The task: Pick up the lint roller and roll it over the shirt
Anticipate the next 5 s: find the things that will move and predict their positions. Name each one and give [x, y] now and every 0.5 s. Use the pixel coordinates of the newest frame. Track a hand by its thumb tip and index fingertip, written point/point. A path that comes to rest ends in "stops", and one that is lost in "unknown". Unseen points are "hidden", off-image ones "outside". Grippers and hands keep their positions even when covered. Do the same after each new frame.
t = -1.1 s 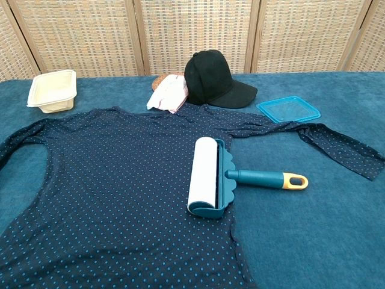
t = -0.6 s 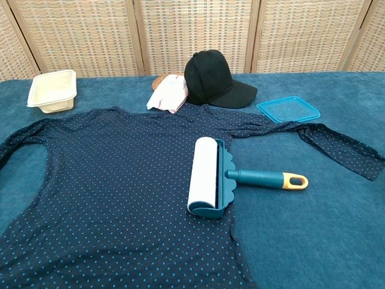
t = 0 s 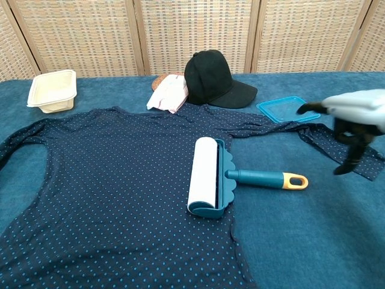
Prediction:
teal lint roller: [231, 178] [231, 178] [231, 178] [231, 178] [219, 162] [200, 138] [208, 144] [183, 148] [179, 149] [223, 138] [212, 143]
five-fingered robot hand: [336, 172]/[298, 113] [287, 184]/[268, 156] [277, 191]/[262, 169] [270, 193]/[257, 173] [258, 172]/[247, 154] [239, 137]/[226, 121] [236, 140]/[226, 122] [215, 140]/[203, 122] [206, 138]/[194, 120] [250, 125]/[238, 108] [236, 130]/[226, 113]

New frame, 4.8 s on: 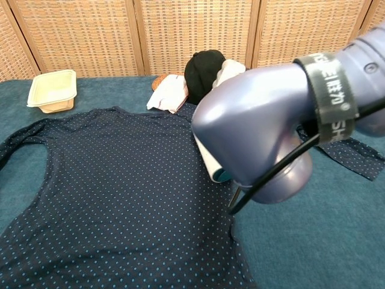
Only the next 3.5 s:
teal lint roller: [228, 141] [179, 147] [158, 163] [203, 141] [225, 146] [234, 151] stops
five-fingered robot hand: [254, 129]/[242, 112] [202, 133]/[194, 116] [183, 150]/[175, 131] [226, 121]/[220, 103] [255, 124]/[237, 99] [286, 113]/[256, 69] [306, 96]/[269, 34] outside

